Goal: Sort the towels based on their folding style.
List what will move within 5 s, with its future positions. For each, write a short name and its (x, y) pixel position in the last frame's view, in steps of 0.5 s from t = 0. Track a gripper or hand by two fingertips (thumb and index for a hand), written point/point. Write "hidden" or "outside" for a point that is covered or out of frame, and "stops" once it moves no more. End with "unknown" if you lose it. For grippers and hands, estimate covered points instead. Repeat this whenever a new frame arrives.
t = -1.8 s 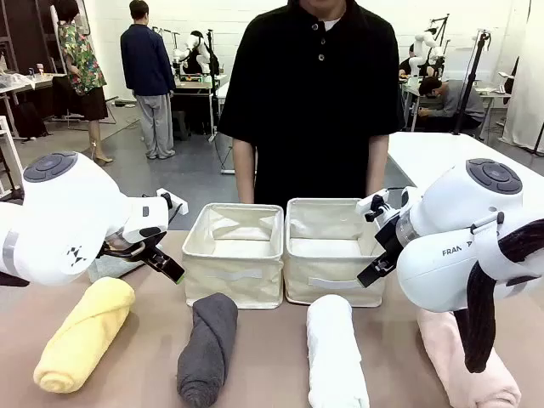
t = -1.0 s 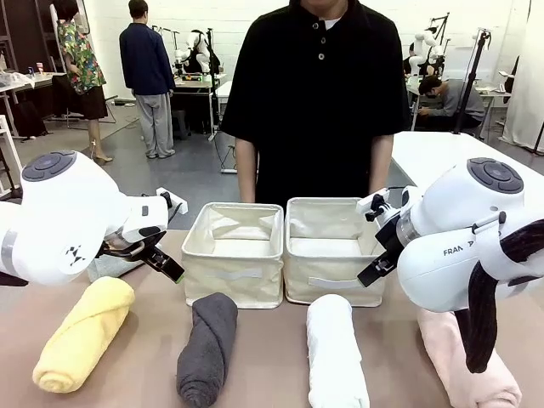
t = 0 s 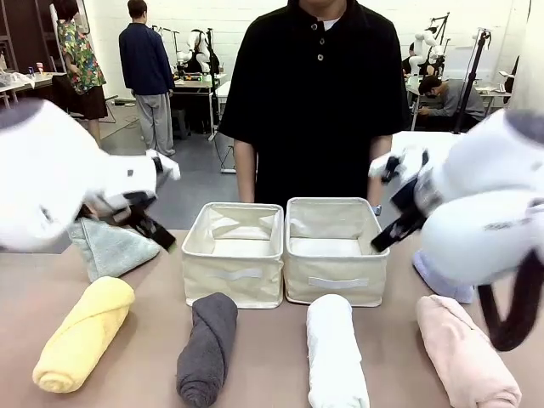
yellow rolled towel: (86, 334) (86, 334) (86, 334) (86, 334) (86, 334) (86, 334) (86, 334) (86, 334) (86, 334) (83, 335) (88, 304)
hand on the left: outside outside outside outside outside outside outside (212, 190)/(207, 205) (140, 280)/(106, 297) (110, 335)/(58, 343) (113, 304)/(60, 306)
robot's left gripper: (175, 254)/(148, 235) (146, 156)/(116, 132) (149, 182)/(121, 158) (102, 148)/(100, 147) outside outside stops
robot's right gripper: (402, 236)/(372, 255) (450, 139)/(407, 165) (450, 156)/(409, 180) (492, 160)/(466, 157) outside outside outside stops

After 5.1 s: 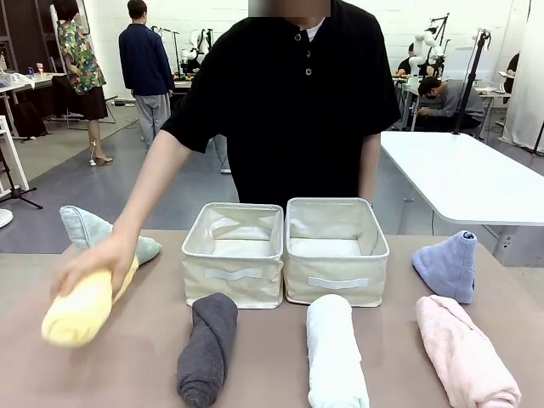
yellow rolled towel: (89, 296) (202, 196) (285, 208) (324, 219) (327, 229) (327, 234) stops
mint green triangular towel: (106, 247) (106, 247) (106, 247) (106, 247) (106, 247) (106, 247) (106, 247) (105, 245) (104, 243) (97, 227) (79, 187)
hand on the left: (114, 294)/(62, 295) (209, 178)/(178, 201) (278, 203)/(298, 214) (314, 219)/(350, 227) (315, 230)/(348, 233) (316, 224)/(344, 224) (318, 206)/(341, 209) outside outside outside outside
robot's left gripper: outside outside (38, 213)/(33, 194) (66, 217)/(58, 199) (67, 217)/(59, 200) (75, 227)/(67, 211) (87, 234)/(82, 221) (83, 234)/(81, 230) (81, 233)/(80, 230) (74, 202)/(73, 199) (20, 114)/(20, 111)

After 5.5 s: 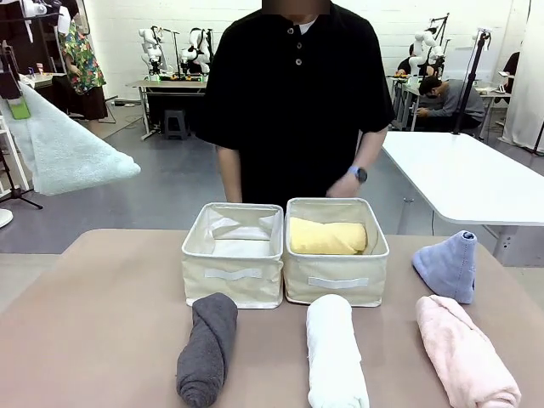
white rolled towel: (336, 356) (336, 357) (337, 358) (338, 353) (330, 276) (329, 223) (333, 229) (335, 243) (333, 250) stops
mint green triangular towel: (62, 148) (109, 159) (156, 170) (173, 175) (191, 190) (211, 213) (219, 227) (223, 239) (219, 250) stops
hand on the right: (327, 195)/(329, 206) (318, 258)/(332, 277) (308, 322)/(335, 347) (310, 336)/(341, 362) (320, 254)/(345, 288) (325, 211)/(337, 235) (319, 226)/(329, 238) (311, 245)/(325, 254) (309, 254)/(329, 262) (311, 255)/(332, 264) (325, 217)/(331, 222)
robot's left gripper: (24, 117)/(23, 113) (82, 116)/(85, 112) (133, 141)/(136, 138) (141, 143)/(143, 139) (162, 156)/(165, 153) (188, 184)/(190, 180) (201, 195)/(204, 191) (204, 212)/(206, 209) (199, 239)/(201, 236) (196, 247)/(206, 233) (196, 247)/(207, 232)

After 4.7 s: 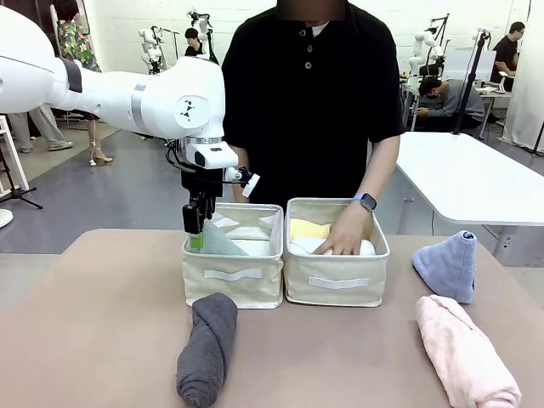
dark gray rolled towel: (207, 349) (207, 349) (207, 349) (207, 349) (207, 349) (207, 349) (210, 338) (214, 320) (218, 301) (254, 276) (311, 247)
hand on the left: outside outside outside outside outside (279, 191)/(277, 202) (272, 209)/(262, 220) (260, 240)/(237, 249) (248, 270)/(212, 279) (273, 266)/(251, 275) (322, 239)/(333, 249)
hand on the right: (312, 255)/(333, 264) (333, 192)/(330, 194) outside outside outside outside outside outside outside outside outside
robot's left gripper: (197, 247)/(205, 236) (195, 247)/(208, 230) (196, 246)/(209, 229) (188, 206)/(204, 188) (161, 190)/(177, 170) (168, 191)/(184, 171) (124, 154)/(133, 127) outside outside outside/(6, 150) (1, 161)/(21, 139)

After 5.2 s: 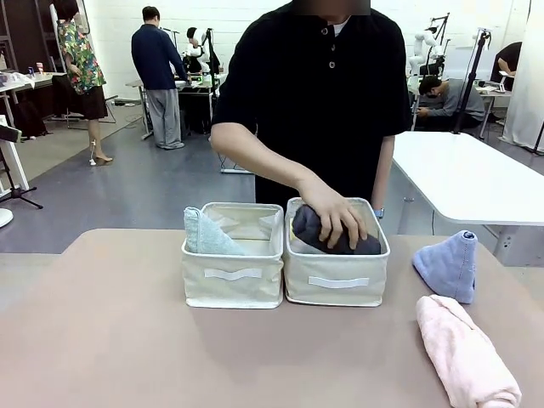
pink rolled towel: (466, 355) (466, 355) (466, 355) (466, 355) (466, 355) (466, 355) (466, 355) (468, 357) (468, 333) (423, 250) (340, 201)
hand on the left: (342, 228)/(366, 238) (335, 234)/(357, 244) (277, 213)/(279, 224) outside outside outside outside outside outside outside outside
hand on the right: outside outside outside outside outside outside (413, 297)/(459, 314) (430, 326)/(487, 346) (435, 318)/(501, 331) (407, 234)/(450, 248) (343, 184)/(352, 212)
robot's right gripper: outside outside outside outside outside (489, 234)/(465, 251) outside outside outside outside outside/(539, 243)

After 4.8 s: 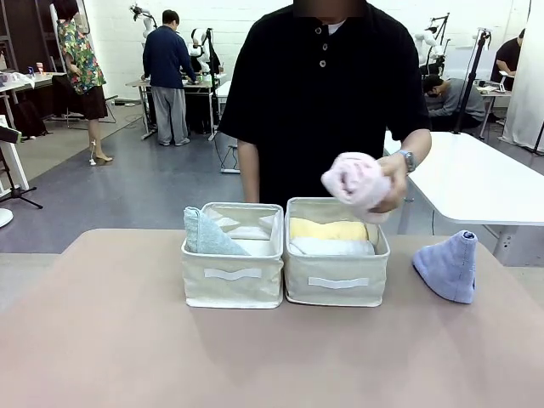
pink rolled towel: (359, 186) (331, 213) (330, 222) (330, 225) stops
blue triangular towel: (448, 267) (448, 267) (448, 267) (448, 267) (448, 267) (448, 267) (447, 266) (447, 265) (465, 244) (488, 194) (485, 197)
hand on the right: (374, 165)/(379, 202) (324, 199)/(337, 222) (317, 211)/(331, 229) (311, 218)/(320, 233) (307, 216)/(305, 231) (309, 194)/(314, 208) outside outside outside outside outside
robot's right gripper: outside (510, 244)/(476, 256) (499, 246)/(462, 258) (506, 242)/(462, 246) (488, 241)/(445, 240) (479, 253)/(446, 252) (463, 258)/(456, 257) (466, 256)/(458, 255) (485, 231)/(477, 231) (531, 173)/(521, 175) (527, 177)/(517, 178)

